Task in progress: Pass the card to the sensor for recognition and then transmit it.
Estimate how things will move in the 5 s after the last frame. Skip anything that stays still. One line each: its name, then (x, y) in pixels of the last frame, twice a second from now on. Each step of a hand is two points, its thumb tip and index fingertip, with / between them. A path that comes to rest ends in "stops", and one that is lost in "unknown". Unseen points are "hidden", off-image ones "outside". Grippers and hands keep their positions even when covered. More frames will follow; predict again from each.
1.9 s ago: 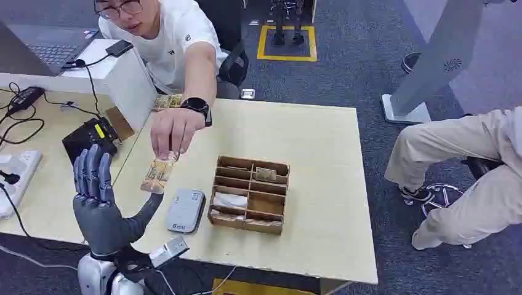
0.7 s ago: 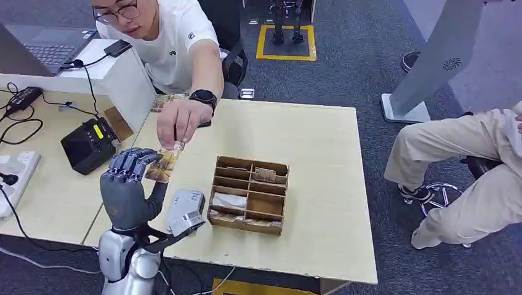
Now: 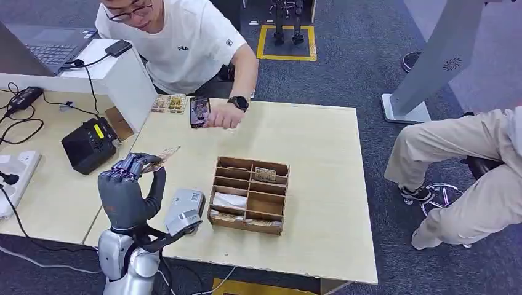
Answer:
yellow illustrated card: (162, 159) (153, 161) (122, 166) (128, 180) (137, 196) hidden hidden hidden hidden hidden hidden
white handheld controller: hidden hidden hidden hidden hidden hidden (473, 181) (467, 177) (467, 170) (458, 158) (454, 159)
five-fingered robot hand: (161, 168)/(161, 160) (153, 168)/(153, 161) (122, 172)/(122, 166) (126, 187)/(128, 180) (135, 202)/(136, 195) (145, 206)/(146, 199) (153, 207)/(154, 202) (158, 205)/(159, 200) (161, 200)/(162, 194) (158, 186)/(159, 181) (159, 184)/(159, 179)
human hand on the left: (208, 120)/(203, 125) (237, 129)/(238, 134) (237, 130)/(239, 135) (237, 130)/(239, 135) (237, 130)/(239, 135) (237, 130)/(239, 135) (237, 130)/(239, 135) (235, 131)/(238, 136) (235, 131)/(238, 137) (235, 131)/(238, 137) (224, 142)/(229, 148)
human hand on the right: outside outside outside outside outside outside (472, 173)/(460, 186) (466, 169)/(454, 182) (466, 162)/(454, 174) (459, 153)/(447, 163) (455, 155)/(442, 163)

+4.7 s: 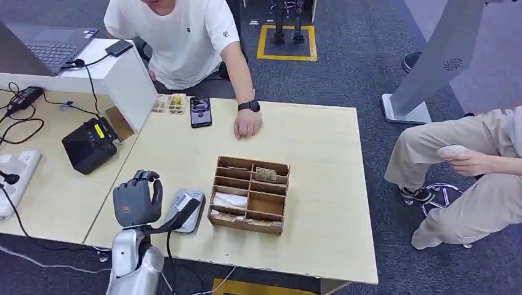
yellow illustrated card: hidden hidden hidden (166, 194) (170, 198) (176, 204) (180, 199) (182, 187) (180, 167) (181, 138) (180, 109)
gray card reader: (185, 211) (184, 207) (182, 204) (181, 200) (183, 197) (197, 201) (204, 202) stops
white handheld controller: (455, 154) (453, 163) (452, 171) (450, 178) (451, 178) (452, 178) (464, 163) (483, 137) (486, 118) (476, 92) (492, 80)
five-fingered robot hand: (157, 181)/(157, 176) (160, 186)/(160, 181) (164, 191)/(163, 186) (167, 197)/(166, 191) (172, 201)/(171, 195) (178, 205)/(177, 199) (181, 200)/(180, 194) (183, 190)/(182, 183) (180, 170)/(176, 165) (180, 144)/(173, 136) (194, 123)/(167, 99)
human hand on the left: (236, 131)/(238, 137) (216, 149)/(223, 156) (197, 167)/(208, 175) (190, 171)/(203, 179) (222, 132)/(227, 136) (222, 133)/(226, 138) (222, 134)/(226, 139) (222, 134)/(226, 139) (206, 120)/(215, 127) (194, 118)/(197, 127) (181, 102)/(184, 108)
human hand on the right: (456, 150)/(444, 158) (454, 158)/(441, 167) (452, 166)/(439, 176) (450, 172)/(437, 183) (451, 172)/(438, 182) (452, 172)/(439, 182) (464, 156)/(449, 165) (482, 131)/(467, 138) (490, 112)/(472, 119) (484, 84)/(460, 92) (499, 73)/(476, 80)

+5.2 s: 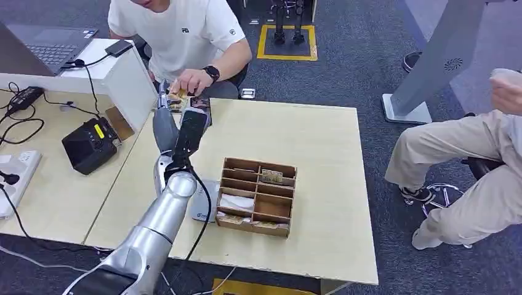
gray card reader: (205, 200) (205, 200) (205, 200) (202, 200) (196, 204) (190, 208) stops
white handheld controller: (506, 80) hidden hidden hidden hidden hidden hidden hidden (511, 109) (511, 111) (511, 115)
five-fingered robot hand: (204, 117)/(164, 82) (210, 134)/(162, 95) (220, 176)/(169, 117) (250, 216)/(228, 160) (274, 244)/(283, 196) (270, 235)/(296, 200) (264, 232)/(294, 199) (260, 227)/(287, 194) (257, 222)/(281, 187) (256, 219)/(279, 182) (256, 219)/(280, 183)
human hand on the left: (175, 90)/(181, 95) (176, 95)/(178, 102) (168, 101)/(174, 112) (174, 139)/(184, 155) (175, 171)/(188, 191) (190, 156)/(200, 172) (212, 151)/(222, 161) (216, 151)/(226, 159) stops
human hand on the right: (511, 74)/(491, 80) outside outside outside outside outside (516, 96)/(512, 103) (514, 98)/(505, 107) (513, 99)/(501, 110) (512, 102)/(501, 111) (511, 106)/(499, 114)

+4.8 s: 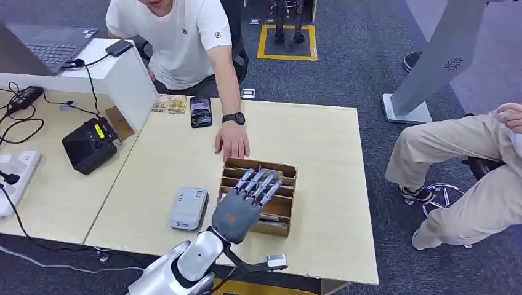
white handheld controller: (510, 114) (512, 116) (515, 118) (515, 120) (515, 121) (508, 131) (507, 132) (506, 133) (503, 135) (505, 132) (510, 124)
five-fingered robot hand: (256, 218)/(280, 182) (256, 220)/(281, 186) (256, 222)/(281, 190) (254, 227)/(281, 194) (250, 226)/(273, 189) (246, 218)/(265, 182) (242, 214)/(258, 177) (240, 212)/(251, 183) (239, 212)/(246, 199) (237, 211)/(244, 199) (232, 206)/(237, 193)
human hand on the right: (510, 105)/(498, 113) (512, 107)/(501, 115) (515, 109)/(505, 117) (515, 112)/(505, 119) (516, 112)/(509, 120) (508, 122)/(497, 128) (508, 123)/(496, 130) (507, 125)/(494, 133) (505, 128)/(492, 136) (507, 125)/(494, 134) (513, 117)/(502, 129)

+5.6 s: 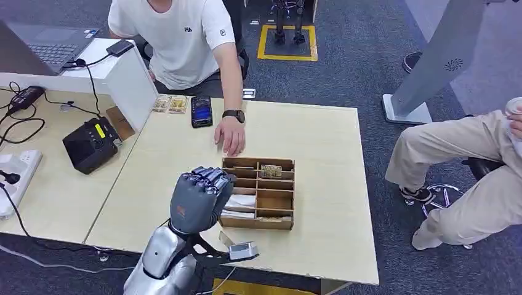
yellow illustrated card: (228, 242) (232, 266) stops
white handheld controller: (515, 112) (517, 110) (500, 105) (481, 101) (473, 100) (467, 99) (465, 99) (464, 99) (458, 102) (455, 104) (452, 107)
five-fingered robot hand: (229, 186)/(231, 177) (219, 174)/(208, 144) (235, 182)/(230, 143) (248, 186)/(255, 148) (253, 187)/(269, 150) (253, 188)/(270, 155) (252, 185)/(268, 157) (252, 182)/(266, 160) (253, 183)/(271, 151) (251, 181)/(267, 145) (248, 178)/(260, 146)
human hand on the left: (216, 143)/(225, 152) (216, 143)/(224, 152) (224, 152)/(237, 158) (232, 158)/(249, 162) (229, 157)/(245, 162) (230, 158)/(246, 163) (230, 158)/(246, 163) (230, 158)/(246, 164) (230, 158)/(246, 164) (229, 157)/(246, 162) (229, 155)/(246, 160)
human hand on the right: (518, 108)/(508, 117) (520, 108)/(512, 117) (500, 97)/(492, 106) (480, 88)/(474, 97) (470, 87)/(464, 95) (464, 88)/(459, 96) (462, 89)/(456, 97) (460, 90)/(454, 98) (455, 92)/(449, 100) (453, 96)/(446, 104) (450, 99)/(443, 107)

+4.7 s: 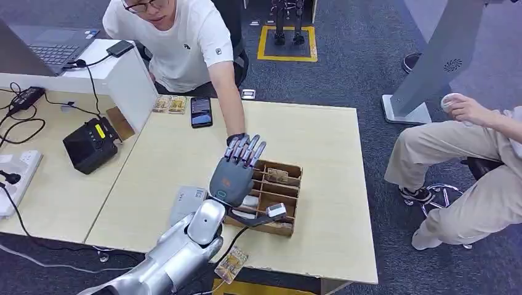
yellow illustrated card: hidden hidden (250, 170) (251, 170) (252, 169) (251, 168) (248, 166) (244, 164) (241, 161) (239, 154) (238, 138)
white handheld controller: (454, 105) (450, 108) (452, 112) (456, 107) (462, 101) (465, 97) (467, 95) (470, 92) (472, 88) (470, 81) (472, 78)
five-fingered robot hand: (250, 181)/(264, 143) (246, 176)/(258, 148) (244, 172)/(248, 162) (244, 172)/(248, 164) (245, 170)/(249, 163) (244, 166)/(249, 160) (241, 162)/(245, 156) (239, 157)/(243, 150) (237, 152)/(241, 145) (233, 147)/(238, 139) (234, 143)/(239, 125)
human hand on the left: (229, 156)/(245, 161) (229, 155)/(246, 159) (231, 158)/(251, 163) (231, 158)/(252, 163) (231, 158)/(253, 164) (231, 158)/(253, 164) (231, 158)/(253, 164) (231, 158)/(252, 163) (234, 152)/(254, 161) (237, 143)/(250, 159) (237, 133)/(243, 143)
human hand on the right: (452, 97)/(445, 105) (449, 100)/(442, 108) (450, 103)/(444, 112) (455, 99)/(448, 106) (461, 93)/(453, 100) (467, 89)/(457, 96) (471, 87)/(459, 95) (475, 84)/(463, 91) (477, 80)/(464, 88) (475, 73)/(461, 81) (477, 68)/(461, 77)

